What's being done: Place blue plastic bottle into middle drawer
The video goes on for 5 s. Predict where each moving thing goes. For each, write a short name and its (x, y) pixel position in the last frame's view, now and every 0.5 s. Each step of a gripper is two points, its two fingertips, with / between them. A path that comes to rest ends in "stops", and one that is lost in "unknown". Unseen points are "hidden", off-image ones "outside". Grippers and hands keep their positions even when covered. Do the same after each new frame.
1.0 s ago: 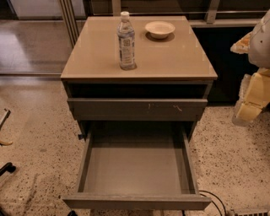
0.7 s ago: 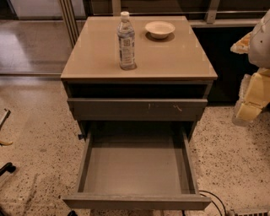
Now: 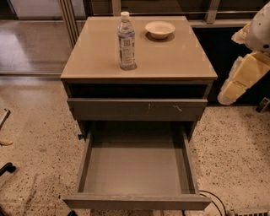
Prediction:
clear plastic water bottle: (126, 43) (126, 43) (126, 43) (126, 43) (126, 43) (126, 43) (126, 43) (126, 43) (126, 43) (124, 40) (125, 36)
robot gripper: (224, 103)/(221, 95) (194, 77)/(192, 72) (172, 59)/(171, 54) (155, 45)/(153, 41) (150, 40)/(148, 36) (143, 46)/(142, 43) (124, 62)/(126, 58) (114, 58)/(117, 56) (106, 52)/(110, 51) (112, 48)/(119, 44) (118, 44)/(128, 38)

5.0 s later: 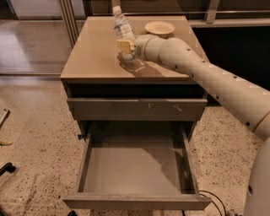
clear plastic water bottle: (125, 36) (132, 32) (138, 33) (141, 57) (142, 89) (138, 117) (135, 133) (130, 141) (125, 143) (123, 152) (124, 157)
robot gripper: (118, 44)/(128, 38) (125, 41)/(135, 35) (130, 43)/(140, 35) (136, 67)/(146, 56) (138, 100)/(147, 84) (136, 125)/(143, 111) (132, 141)/(139, 128) (128, 149)/(135, 136) (123, 151)/(130, 139) (120, 157)/(127, 146) (120, 162)/(127, 152)

